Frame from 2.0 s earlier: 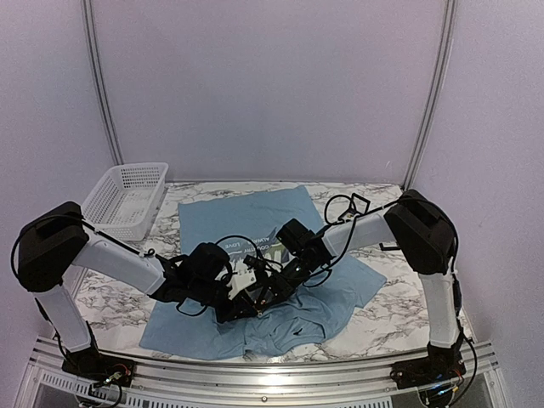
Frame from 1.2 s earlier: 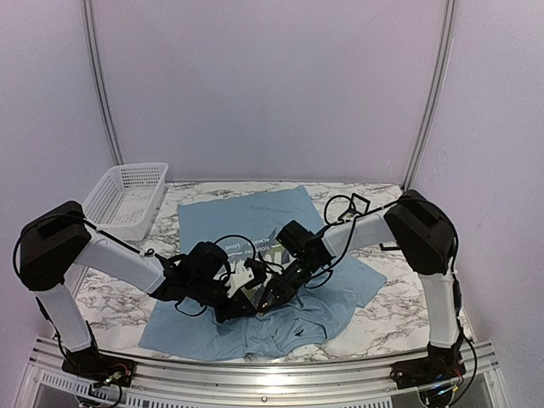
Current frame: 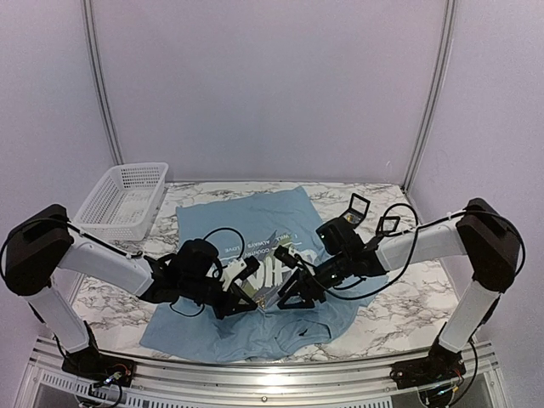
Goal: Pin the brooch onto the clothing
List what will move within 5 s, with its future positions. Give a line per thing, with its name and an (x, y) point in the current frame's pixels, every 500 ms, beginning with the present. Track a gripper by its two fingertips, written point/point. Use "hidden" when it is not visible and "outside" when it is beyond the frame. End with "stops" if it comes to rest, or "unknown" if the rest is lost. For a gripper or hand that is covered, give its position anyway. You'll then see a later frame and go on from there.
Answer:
small sparkly brooch: (261, 303) (262, 300) (263, 299) (263, 300) (259, 297) (259, 295) (259, 293) (257, 292) stops
robot's right gripper: (279, 306)/(280, 296) (275, 318)/(273, 299) (269, 317)/(268, 300) (262, 315)/(260, 306) (257, 306)/(255, 299) (261, 304)/(258, 291) (265, 309)/(261, 294) (259, 302)/(258, 298) (259, 298)/(258, 295) (257, 294)/(256, 292) (260, 293)/(259, 291)

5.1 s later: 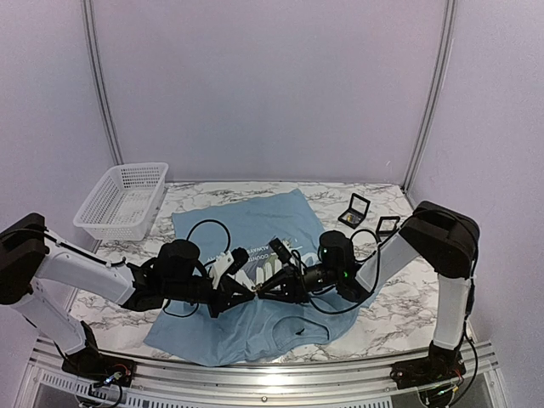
small sparkly brooch: (256, 289) (256, 292) (258, 297) hidden hidden (250, 323) (249, 321) (255, 317) stops
robot's left gripper: (253, 297)/(253, 297) (251, 299)/(251, 299) (250, 303)/(250, 303) (243, 309)/(244, 311) (244, 303)/(248, 327) (230, 280)/(244, 305) (203, 245)/(223, 251) (203, 232)/(223, 238) (195, 246)/(219, 253) (176, 304)/(198, 306) (171, 295)/(201, 300)
robot's right gripper: (260, 292)/(259, 290) (263, 296)/(262, 291) (267, 291)/(268, 284) (283, 288)/(286, 281) (290, 290)/(294, 281) (284, 314)/(286, 309) (293, 345)/(294, 343) (297, 344)/(300, 339) (301, 227)/(306, 225) (306, 225)/(310, 223) (308, 207)/(328, 196)

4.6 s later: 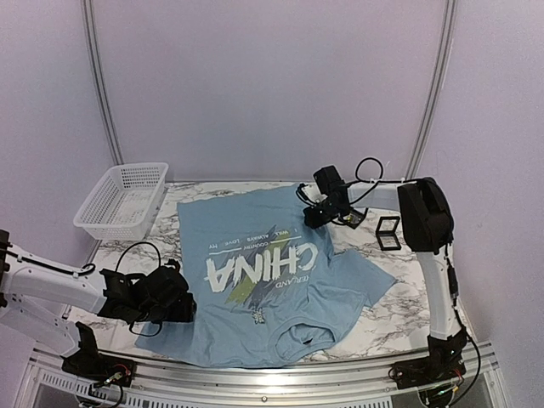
round pin badge: (350, 218) (350, 218) (350, 218) hidden hidden hidden hidden hidden hidden (265, 270) (260, 290)
robot's left gripper: (173, 307)/(195, 308) (176, 275)/(211, 283) (187, 249)/(222, 265) (193, 254)/(225, 273) (194, 256)/(227, 275) (194, 257)/(227, 276) (194, 257)/(226, 276) (196, 258)/(228, 277) (205, 237)/(232, 266) (239, 254)/(240, 284) (257, 272)/(254, 292)
robot's right gripper: (307, 223)/(313, 221) (318, 195)/(342, 183) (341, 210)/(362, 203) (341, 216)/(361, 213) (340, 223)/(355, 219) (343, 225)/(351, 222) (341, 225)/(349, 222) (341, 219)/(348, 216) (293, 221)/(299, 214) (268, 283)/(267, 271) (264, 304)/(261, 291)

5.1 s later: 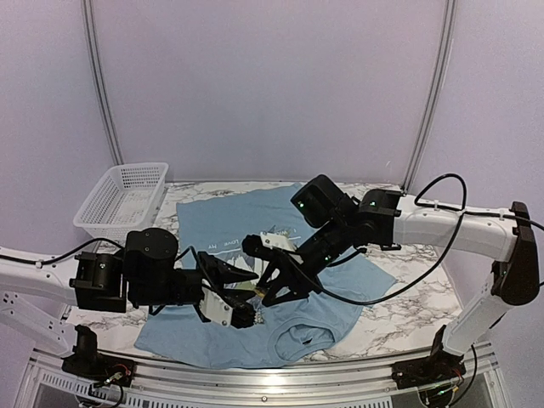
round pin badge: (259, 292) (260, 294) (267, 279) (274, 248) (276, 234) (275, 234) (270, 228) (266, 236) (266, 240) (271, 221) (274, 204)
robot's left gripper: (257, 276)/(254, 293) (262, 283)/(259, 297) (260, 287)/(260, 287) (269, 250)/(269, 250) (272, 241)/(272, 241) (272, 241)/(272, 241) (263, 221)/(264, 221) (257, 242)/(257, 242) (261, 246)/(261, 246) (208, 210)/(228, 245) (241, 202)/(255, 230)
robot's right gripper: (264, 304)/(261, 291) (264, 305)/(260, 293) (265, 309)/(259, 281) (312, 244)/(309, 201) (294, 238)/(291, 226) (288, 239)/(285, 226) (283, 239)/(281, 221) (278, 244)/(276, 229) (270, 241)/(270, 240) (278, 249)/(278, 249) (284, 196)/(284, 196)

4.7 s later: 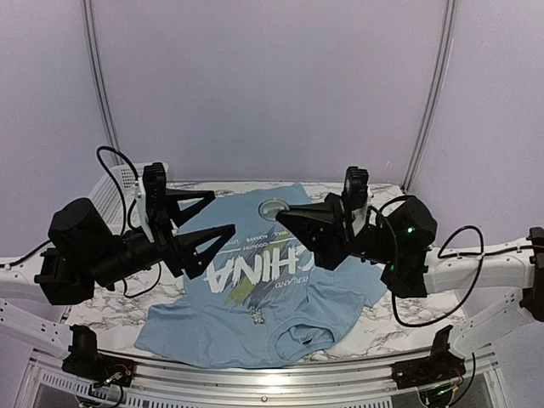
round pin badge: (274, 209) (274, 200) (275, 191) (274, 187) (267, 195) (263, 230) (265, 252) (264, 246) (264, 239) (264, 234) (264, 229)
robot's left gripper: (214, 196)/(234, 230) (247, 185)/(258, 208) (269, 201)/(272, 209) (269, 200)/(270, 203) (257, 197)/(257, 197) (255, 250)/(255, 251) (257, 259)/(257, 259) (250, 246)/(260, 265) (236, 215)/(250, 246) (253, 236)/(254, 236) (253, 234)/(253, 234)
robot's right gripper: (279, 214)/(279, 214) (284, 190)/(284, 190) (282, 193)/(282, 192) (279, 195)/(278, 195) (277, 219)/(274, 183) (279, 214)/(280, 195) (272, 256)/(271, 250) (270, 253)/(270, 253) (273, 239)/(273, 239) (273, 238)/(271, 232) (269, 235)/(267, 225)

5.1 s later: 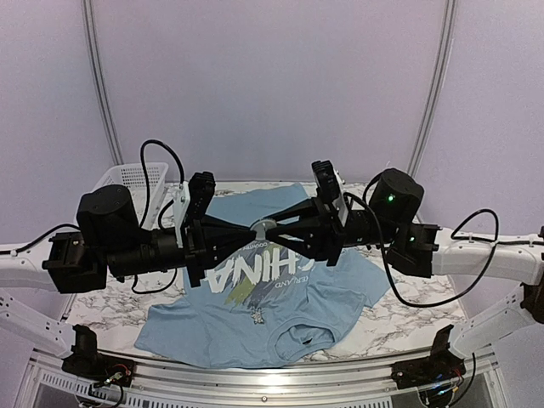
round pin badge: (264, 228) (266, 226) (265, 228) (258, 229) (250, 224) (252, 234) (252, 227) (250, 217) stops
robot's left gripper: (253, 234)/(253, 234) (256, 232)/(256, 232) (257, 233)/(257, 233) (245, 233)/(245, 233) (241, 229)/(241, 229) (243, 239)/(243, 239) (240, 228)/(245, 238) (239, 219)/(253, 243) (241, 211)/(253, 229) (247, 211)/(254, 219) (249, 213)/(254, 220)
robot's right gripper: (267, 233)/(265, 224) (264, 230)/(264, 228) (258, 234)/(258, 231) (271, 268)/(262, 229) (262, 247)/(261, 229) (262, 237)/(261, 228) (261, 231)/(261, 231) (260, 220)/(260, 220) stops

